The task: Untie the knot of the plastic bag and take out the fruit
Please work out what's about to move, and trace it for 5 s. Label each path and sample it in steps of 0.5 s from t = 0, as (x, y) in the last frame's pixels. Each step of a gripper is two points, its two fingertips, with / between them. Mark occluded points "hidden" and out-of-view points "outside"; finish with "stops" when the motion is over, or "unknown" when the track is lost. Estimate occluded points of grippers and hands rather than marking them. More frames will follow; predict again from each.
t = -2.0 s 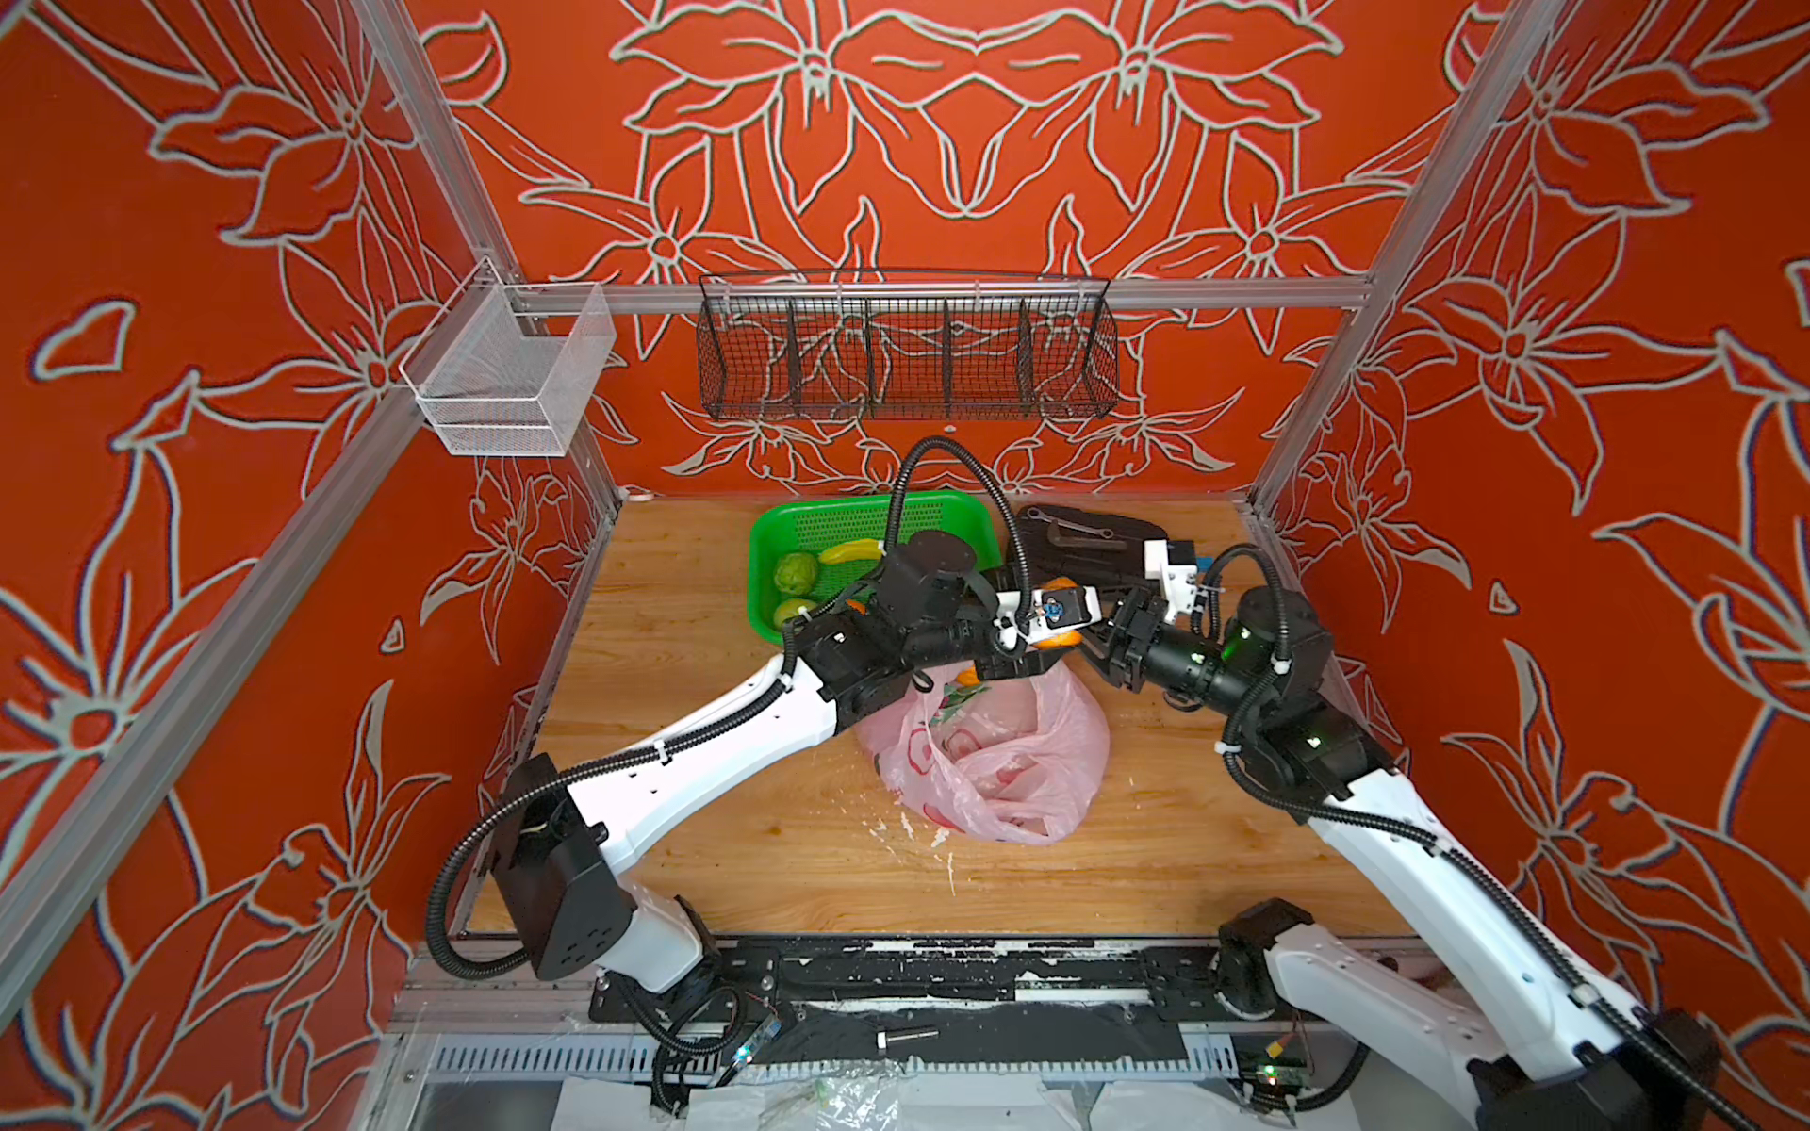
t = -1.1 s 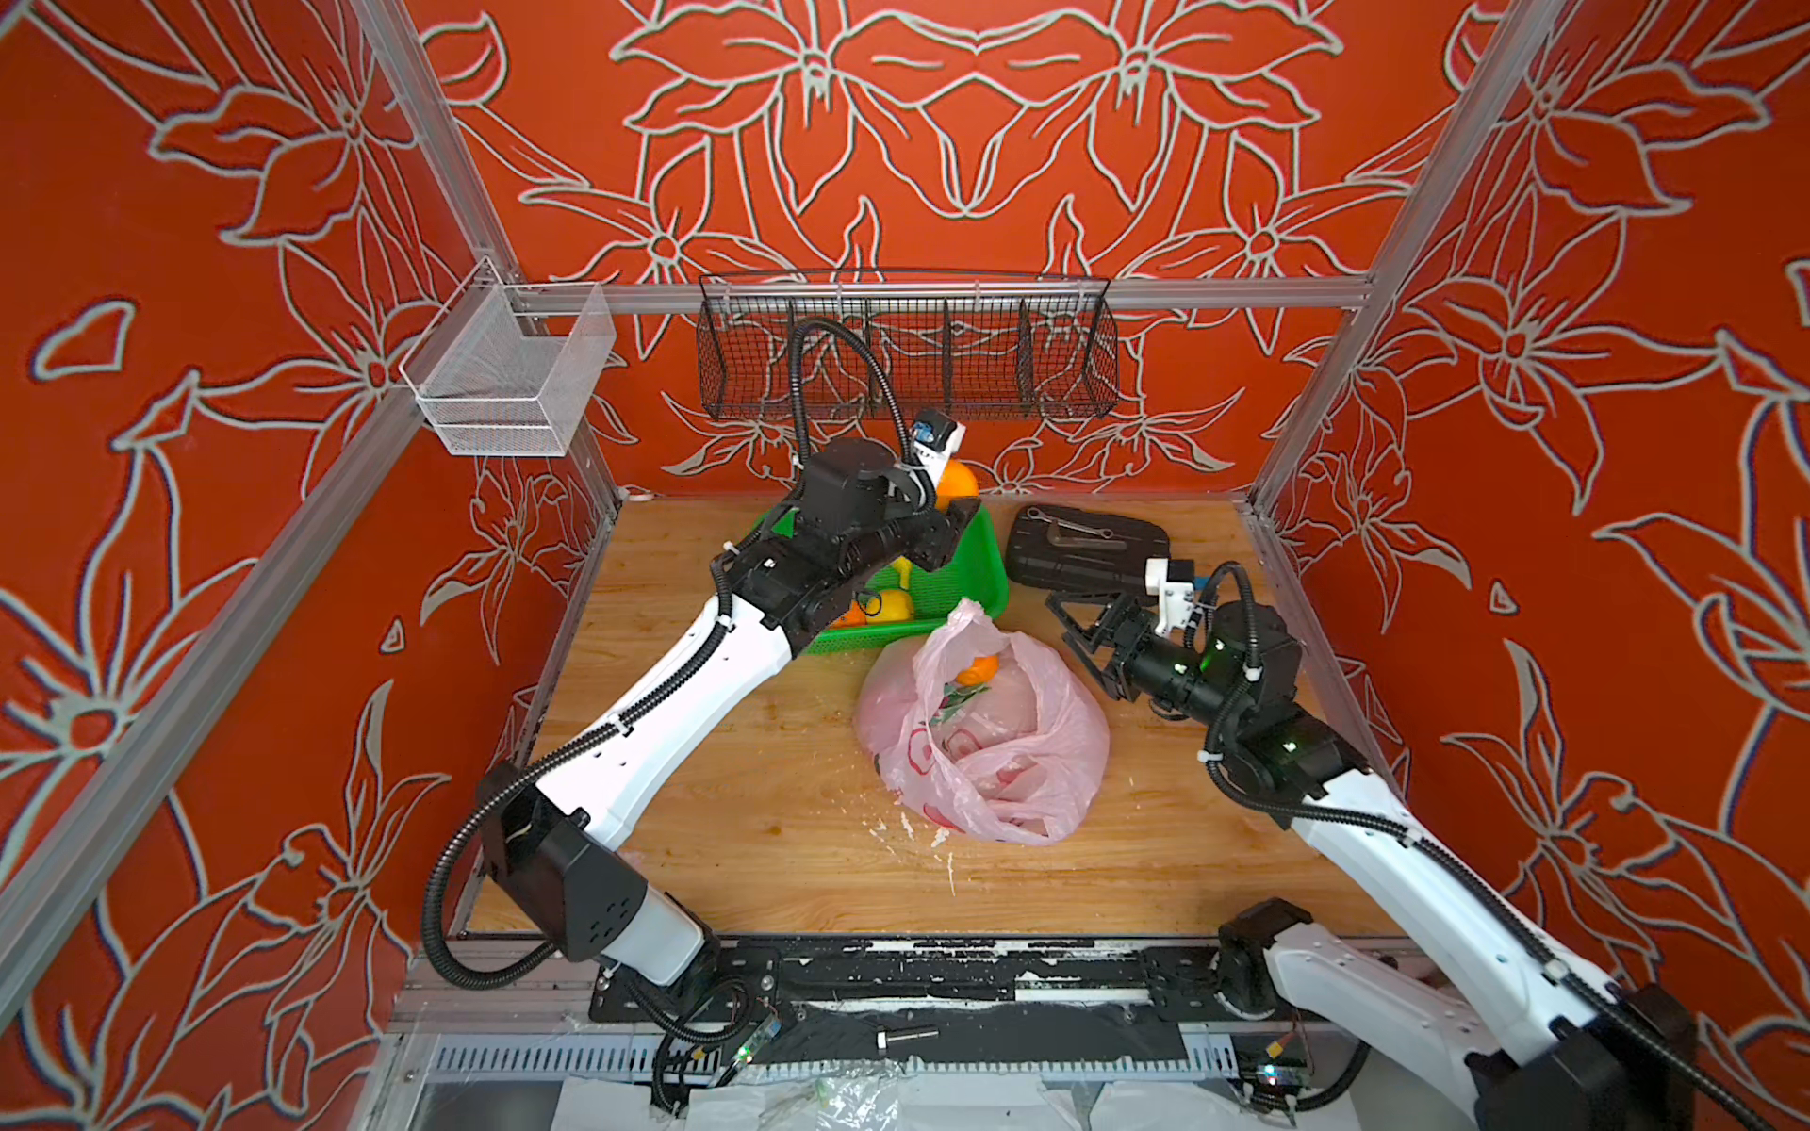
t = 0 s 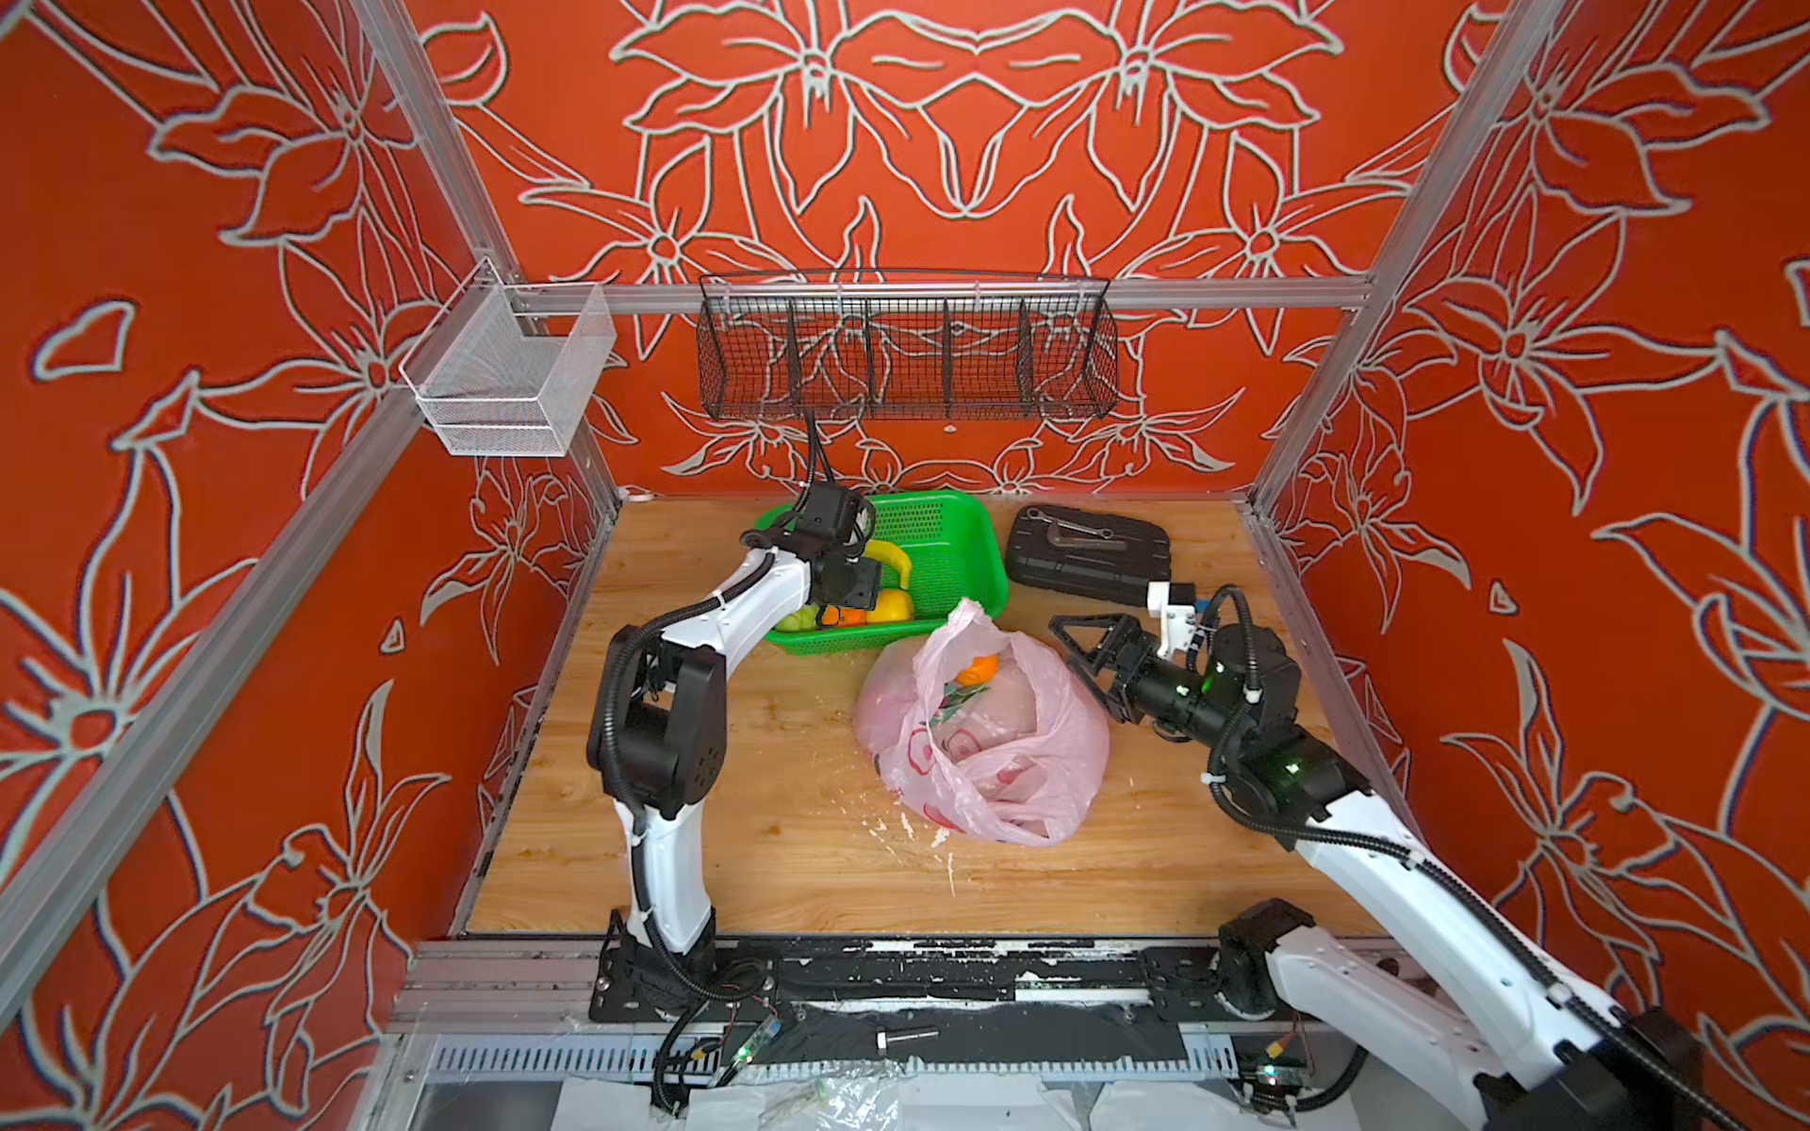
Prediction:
round yellow fruit: (891, 605) (923, 597) (919, 595) (924, 601) stops
left gripper: (863, 608)/(823, 605) (867, 608)/(821, 605) (876, 598)/(817, 603) (884, 562)/(846, 586) (905, 591)/(887, 620) (936, 685)/(923, 707) (927, 717)/(918, 733) (909, 734)/(903, 745) (902, 735)/(896, 744) (924, 713)/(919, 722) (945, 681)/(939, 693)
right gripper: (1052, 622)/(1072, 664) (1054, 624)/(1072, 664) (1055, 628)/(1072, 666) (1053, 634)/(1072, 670) (1025, 674)/(1040, 709) (974, 744)/(982, 776) (963, 746)/(973, 782) (962, 732)/(977, 773) (970, 690)/(981, 727) (959, 657)/(961, 692) (959, 650)/(959, 690)

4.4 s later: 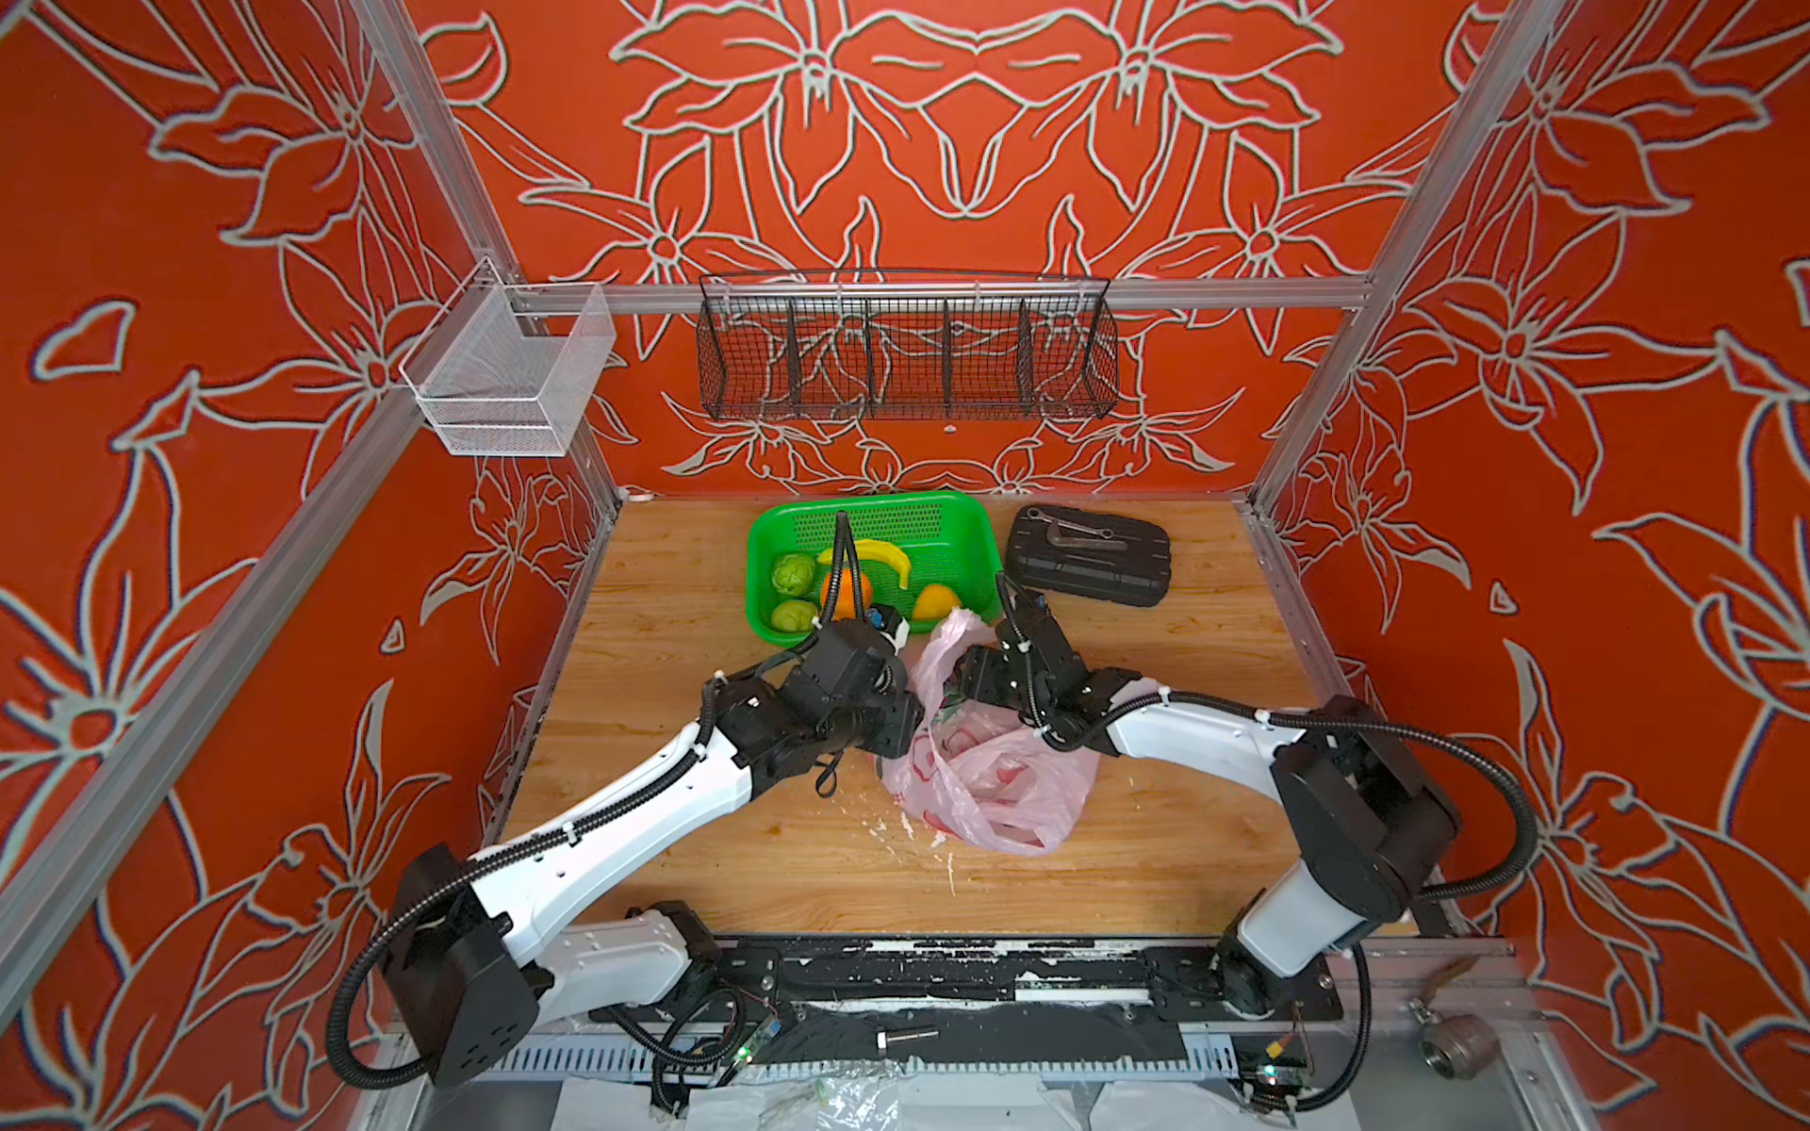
orange: hidden hidden hidden hidden hidden (987, 679) (1012, 661) (1043, 642) (1057, 632) (1071, 623) (1077, 614)
left gripper: (919, 721)/(914, 729) (939, 690)/(934, 700) (943, 677)/(937, 689) (940, 678)/(934, 689) (941, 678)/(935, 689) (951, 674)/(945, 685) (965, 646)/(959, 655) (996, 637)/(990, 629) (1032, 649)/(1028, 609) (1069, 661)/(1066, 589) (1088, 643)/(1080, 585)
right gripper: (959, 659)/(961, 693) (959, 652)/(959, 691) (953, 648)/(955, 688) (950, 649)/(953, 689) (962, 653)/(964, 693) (979, 669)/(978, 708) (1002, 665)/(1014, 699) (1030, 647)/(1048, 679) (1052, 631)/(1062, 660) (1073, 615)/(1077, 640) (1077, 611)/(1083, 636)

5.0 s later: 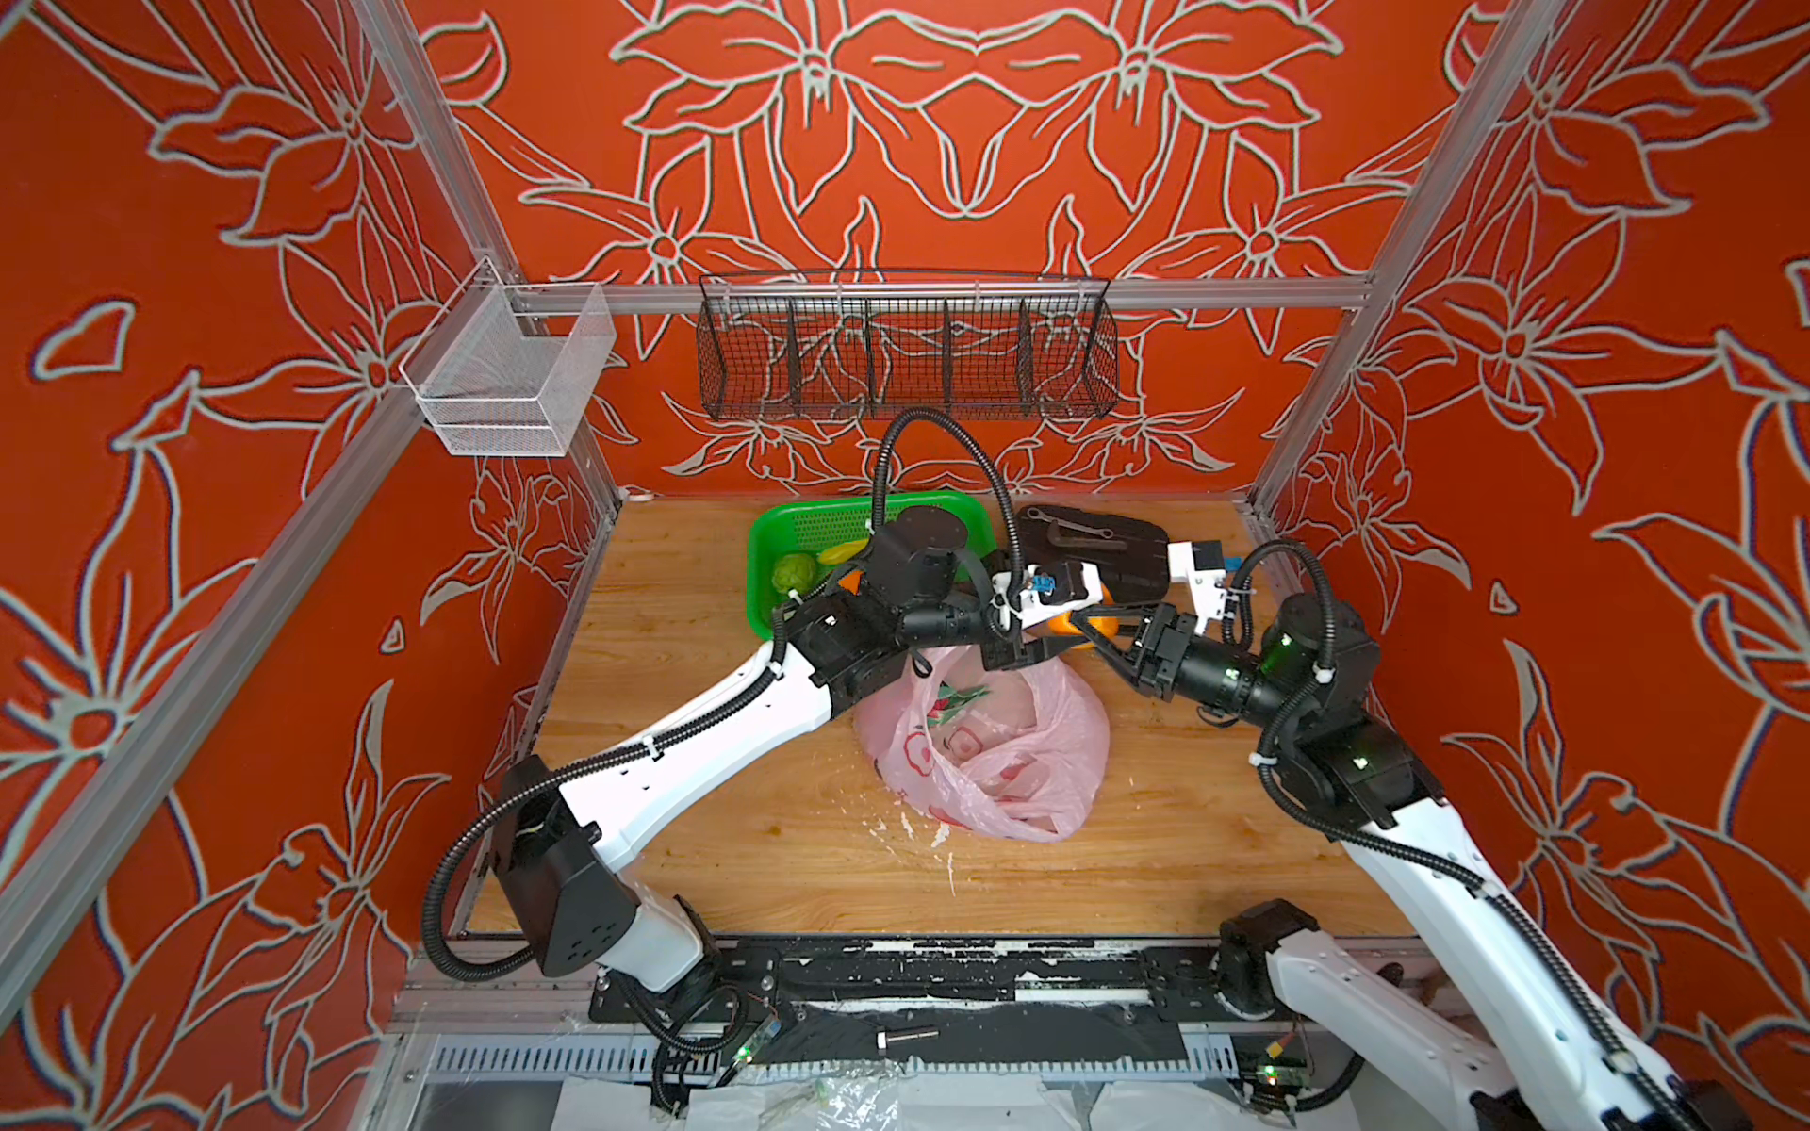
orange: (1077, 614) (1072, 532) (1022, 428) (936, 446) (910, 529) hidden hidden hidden (896, 585) stops
left gripper: (1089, 642)/(1080, 585) (1089, 551)/(1072, 503) (1042, 445)/(1020, 404) (953, 460)/(930, 426) (929, 535)/(896, 524) (920, 573)/(881, 571) (921, 586)/(878, 585) (917, 568)/(883, 579) (905, 503)/(899, 543) (936, 659)/(925, 704) (947, 727)/(936, 755)
right gripper: (1077, 611)/(1083, 636) (1109, 557)/(1117, 585) (1153, 548)/(1148, 588) (1132, 551)/(1119, 592) (1128, 551)/(1118, 585) (1117, 549)/(1109, 581) (1103, 545)/(1094, 578) (1090, 546)/(1080, 582) (1080, 554)/(1066, 597) (1035, 664)/(1055, 710) (998, 814)/(1027, 851)

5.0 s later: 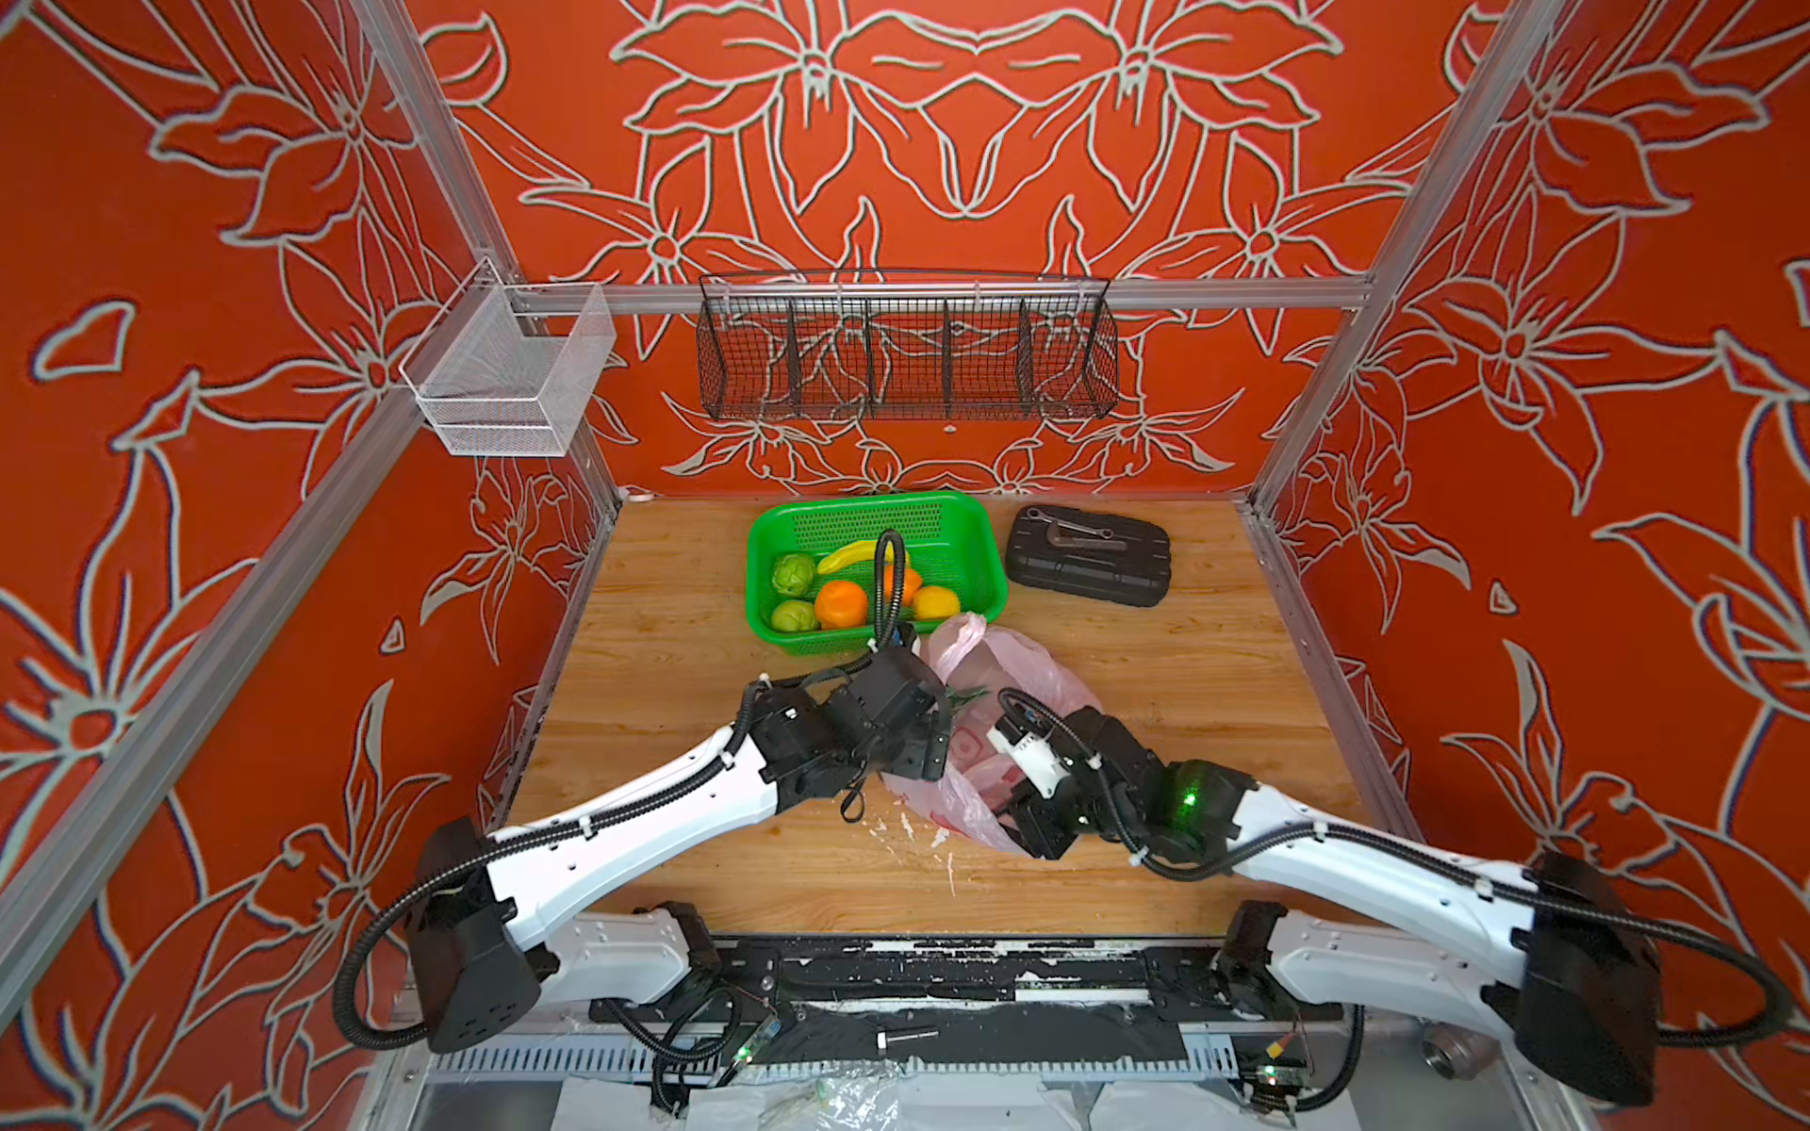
pink plastic bag: (990, 738) (979, 754) (967, 749) (969, 746) (973, 743) (964, 736) (962, 731) (965, 751) (967, 760) (957, 787) (930, 847)
red dragon fruit: (933, 715) (930, 718) (904, 718) (899, 716) (895, 710) (890, 713) (892, 710) (916, 704) (951, 721) (981, 701) (1008, 652)
orange: hidden hidden hidden (942, 670) hidden hidden hidden hidden (937, 681) (939, 718) (934, 801)
left gripper: (947, 727)/(936, 755) (926, 735)/(920, 746) (884, 734)/(878, 745) (875, 728)/(869, 739) (866, 720)/(860, 732) (856, 718)/(850, 729) (854, 716)/(848, 728) (870, 708)/(865, 719) (894, 702)/(889, 714) (917, 693)/(912, 704) (941, 664)/(936, 676)
right gripper: (998, 814)/(1027, 851) (938, 854)/(981, 885) (940, 782)/(985, 822) (908, 750)/(947, 785) (897, 694)/(909, 738) (884, 689)/(901, 738) (885, 685)/(899, 736) (914, 683)/(918, 737) (955, 696)/(948, 759) (986, 678)/(970, 739) (1013, 634)/(991, 683)

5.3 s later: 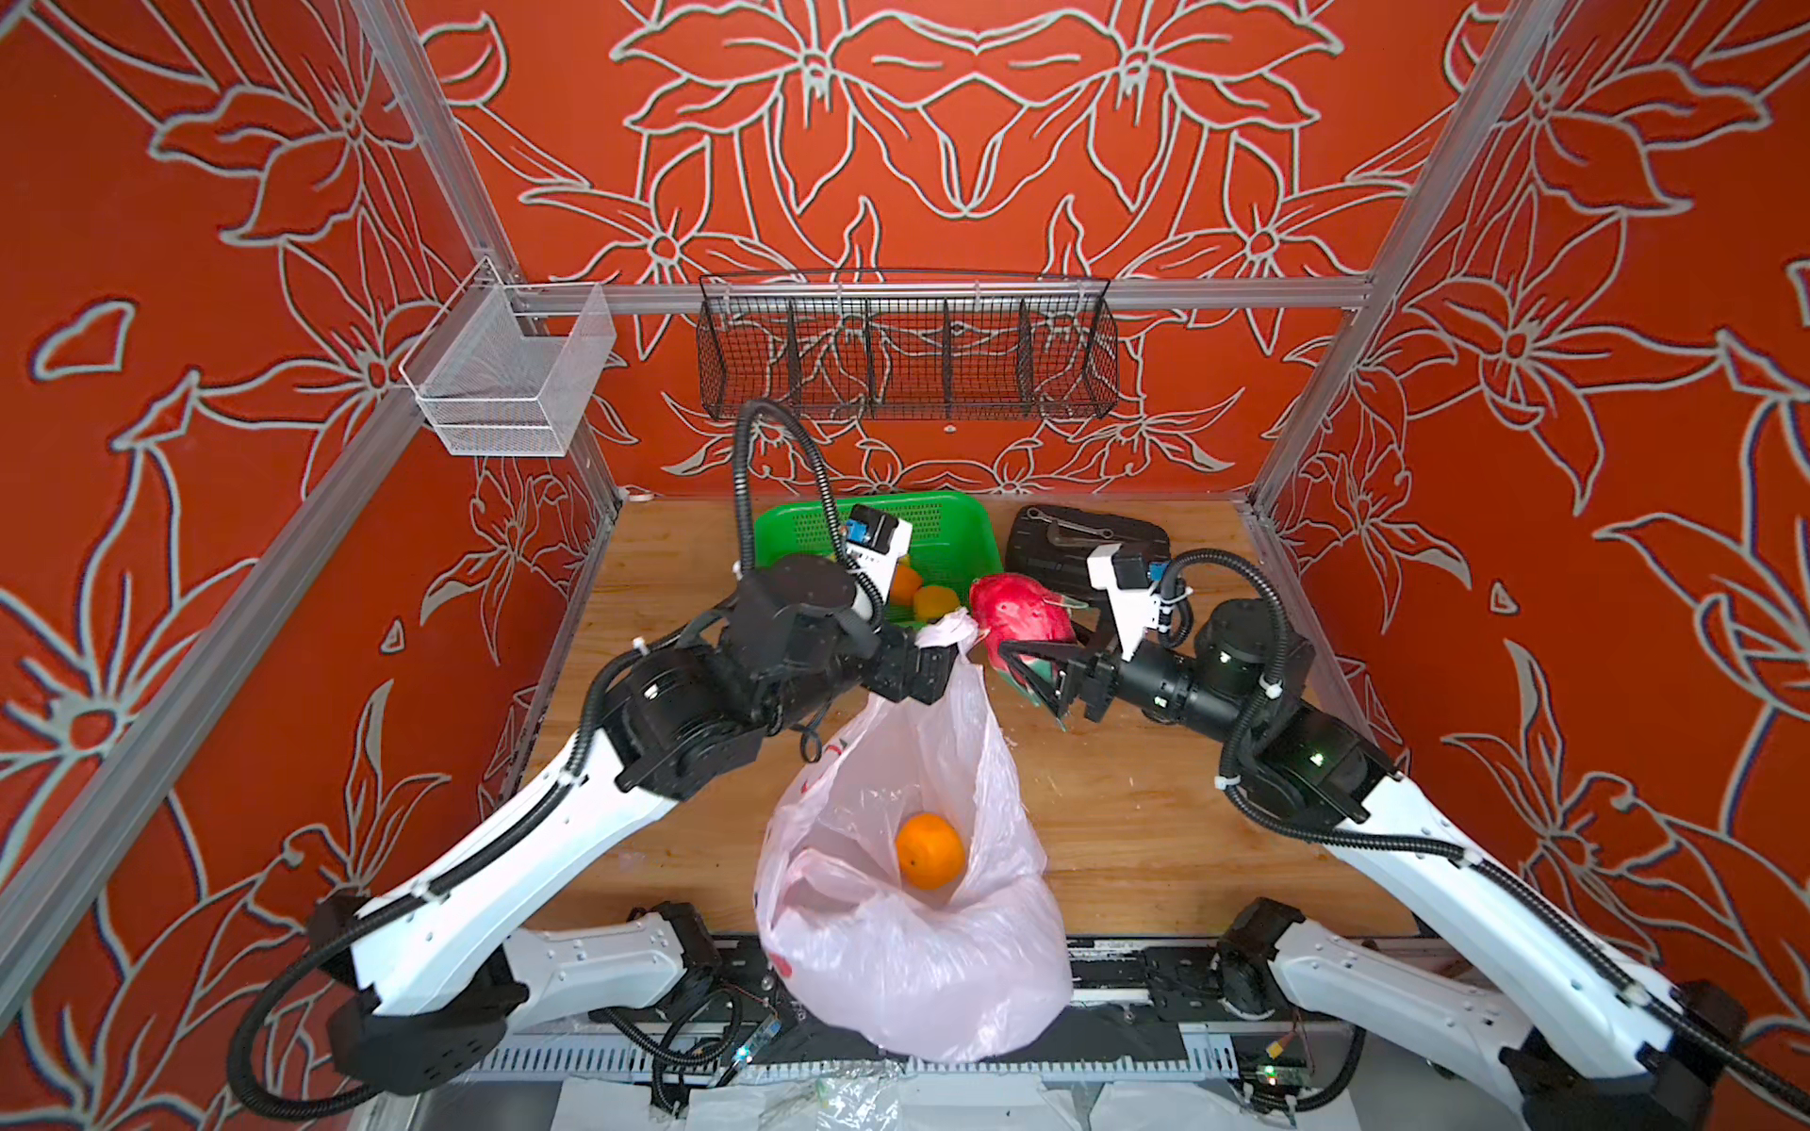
pink plastic bag: (914, 882) (954, 854) stops
red dragon fruit: (1024, 622) (1059, 620) (1064, 619) (1054, 621) (1020, 599) (979, 571) (939, 543) stops
orange: (931, 851) (944, 811) hidden (922, 769) (922, 769) (922, 769) (922, 769) (922, 769) (922, 769) (922, 769) hidden
left gripper: (956, 647)/(950, 659) (953, 707)/(941, 732) (945, 756)/(956, 788) (963, 696)/(993, 727) (965, 654)/(984, 692) (962, 624)/(963, 670) (959, 594)/(942, 647) (947, 614)/(931, 670) (942, 642)/(931, 696) (950, 678)/(935, 722) (942, 686)/(927, 728)
right gripper: (1029, 608)/(1004, 650) (1062, 606)/(1032, 644) (1067, 605)/(1036, 642) (1057, 605)/(1026, 642) (1019, 578)/(1004, 614) (973, 543)/(978, 580) (928, 509)/(953, 546) (922, 500)/(956, 537) (981, 447)/(998, 475) (1016, 673)/(1061, 713) (1019, 754)/(1064, 791)

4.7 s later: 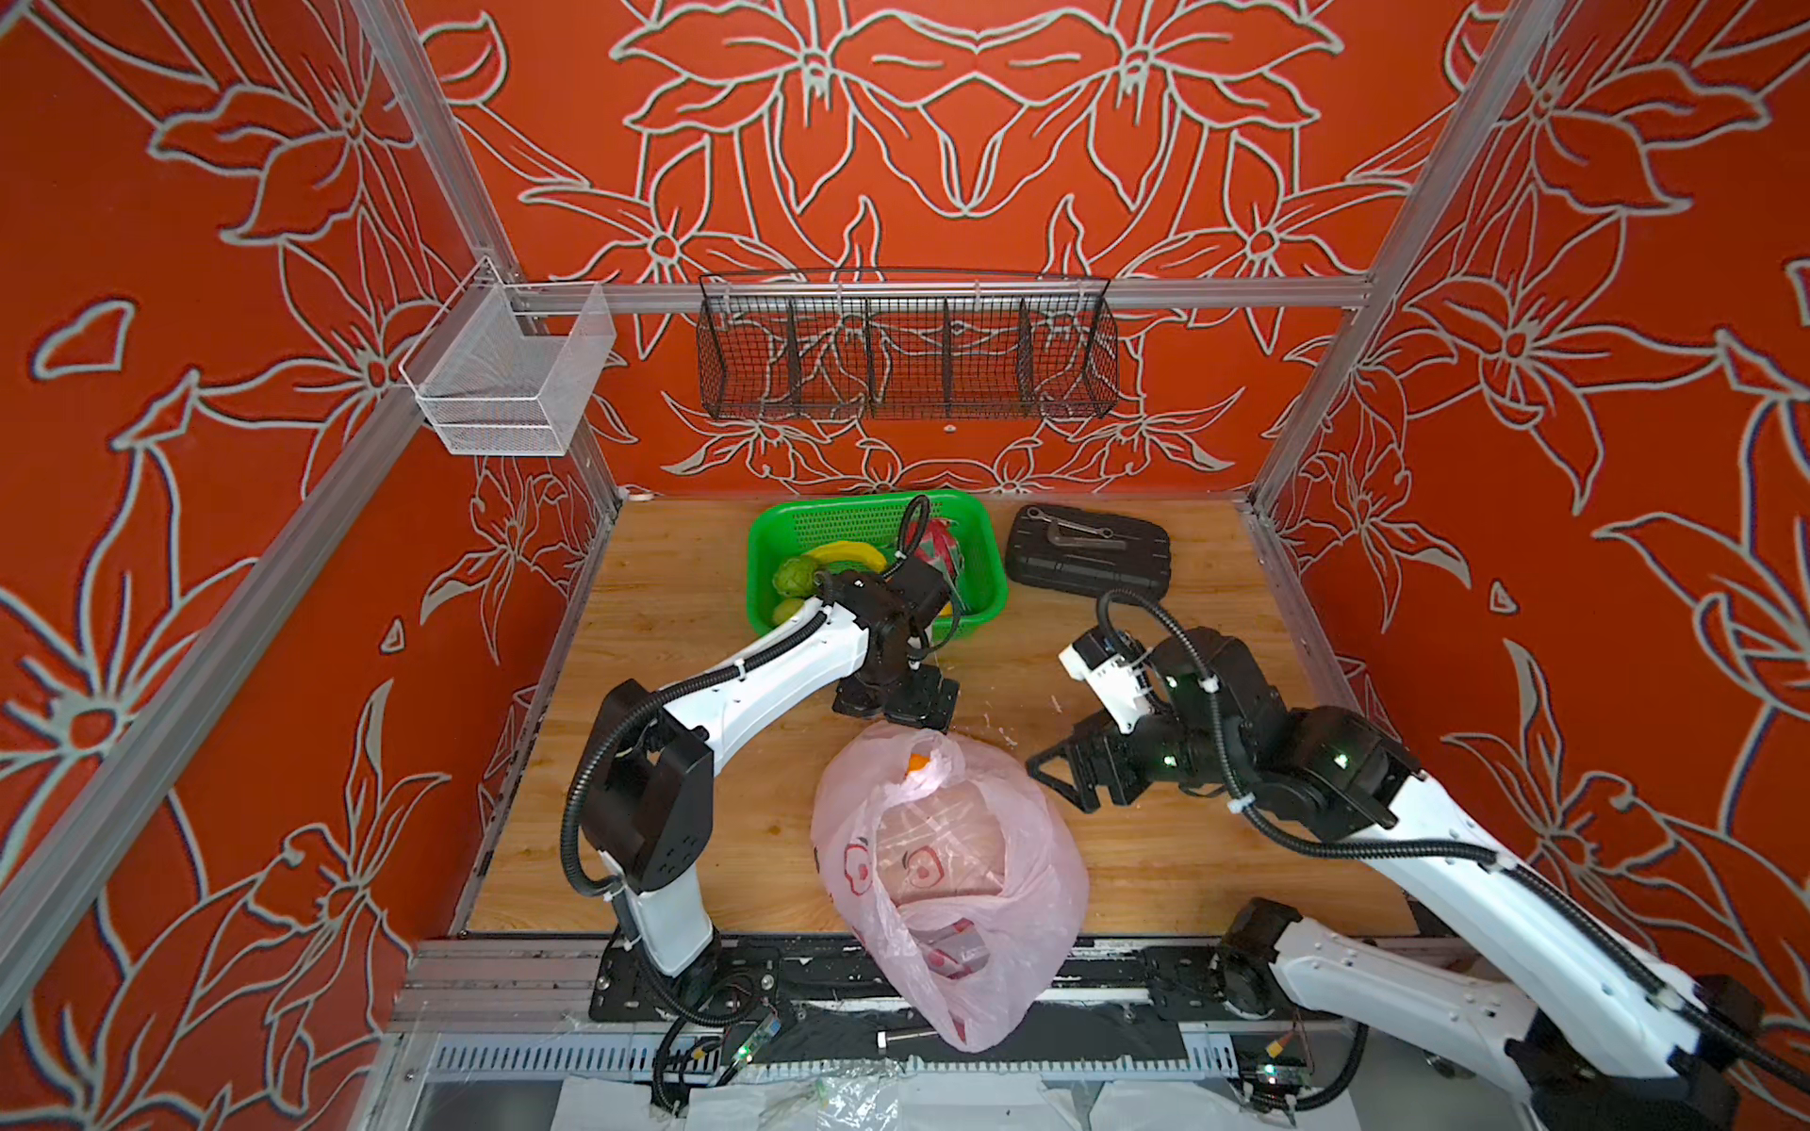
pink plastic bag: (950, 877) (955, 856) (960, 835) (961, 794) stops
left gripper: (953, 693)/(936, 732) (935, 681)/(921, 725) (917, 670)/(905, 717) (920, 675)/(907, 732) (970, 728)/(950, 781) (954, 739)/(940, 763) (870, 763)/(864, 780) (840, 792)/(832, 809) (840, 713)/(832, 763) (814, 696)/(823, 735) (814, 721)/(829, 755)
right gripper: (1029, 763)/(1086, 809) (1013, 748)/(1049, 779) (996, 733)/(1011, 750) (993, 701)/(1006, 726) (1026, 709)/(1045, 760) (1003, 744)/(1017, 787) (936, 770)/(973, 814) (902, 786)/(939, 826) (908, 758)/(928, 797) stops

